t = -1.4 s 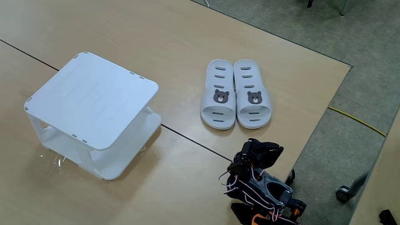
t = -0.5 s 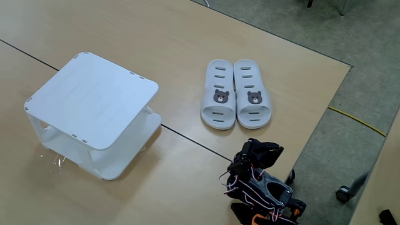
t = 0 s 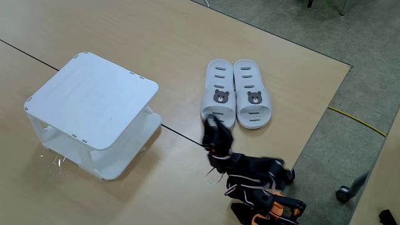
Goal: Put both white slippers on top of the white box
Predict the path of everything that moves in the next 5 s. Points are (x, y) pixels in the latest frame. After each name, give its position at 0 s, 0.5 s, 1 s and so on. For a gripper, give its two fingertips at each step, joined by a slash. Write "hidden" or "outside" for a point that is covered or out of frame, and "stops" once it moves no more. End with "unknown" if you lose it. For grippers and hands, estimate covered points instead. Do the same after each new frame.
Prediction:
white slipper with bear: (219, 95) (219, 95) (219, 95) (218, 93) (216, 90) (215, 88) (214, 87) (217, 47) (183, 33) (123, 83) (79, 111)
black robot gripper: (212, 114)/(208, 116) (215, 113)/(213, 117) (219, 111)/(218, 118) (220, 103)/(220, 114) (219, 91)/(220, 105) (218, 81)/(219, 97) (217, 80)/(218, 91) (221, 42)/(221, 50) (192, 30)/(193, 37) (134, 74)/(138, 80) (90, 100)/(95, 105)

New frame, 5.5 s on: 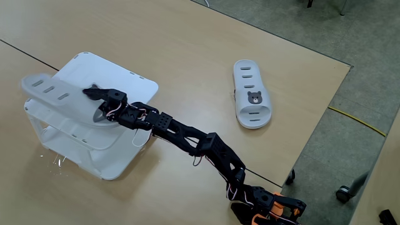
white slipper with bear: (74, 101) (78, 108) stops
black robot gripper: (82, 91)/(88, 96) (83, 95)/(90, 108) (92, 98)/(97, 115) (108, 86)/(110, 98) (134, 73)/(132, 77) (170, 90)/(169, 96) (206, 107)/(205, 114) (240, 114)/(240, 122) (254, 108)/(253, 116) (254, 97)/(253, 106) (254, 87)/(253, 96)

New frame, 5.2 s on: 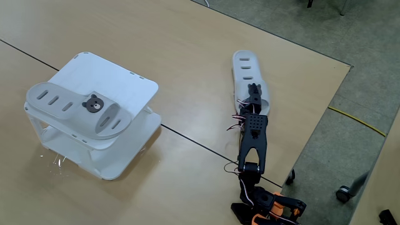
white slipper with bear: (251, 86) (233, 67) (215, 49) (194, 36) (157, 48) (121, 61) (100, 73) (102, 84) stops
black robot gripper: (254, 83)/(253, 92) (238, 65)/(238, 73) (223, 47)/(224, 55) (204, 34)/(205, 42) (168, 45)/(170, 52) (133, 55)/(136, 62) (112, 64)/(116, 73) (113, 71)/(118, 85) (123, 71)/(126, 87) (152, 62)/(150, 72) (206, 74)/(202, 74)

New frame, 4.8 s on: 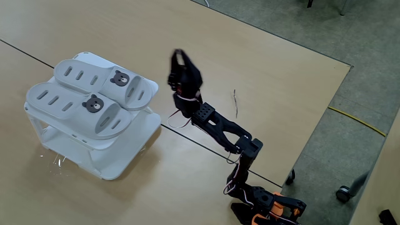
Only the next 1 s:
black robot gripper: (181, 49)/(176, 50) (245, 112)/(241, 110) (279, 143)/(276, 143)

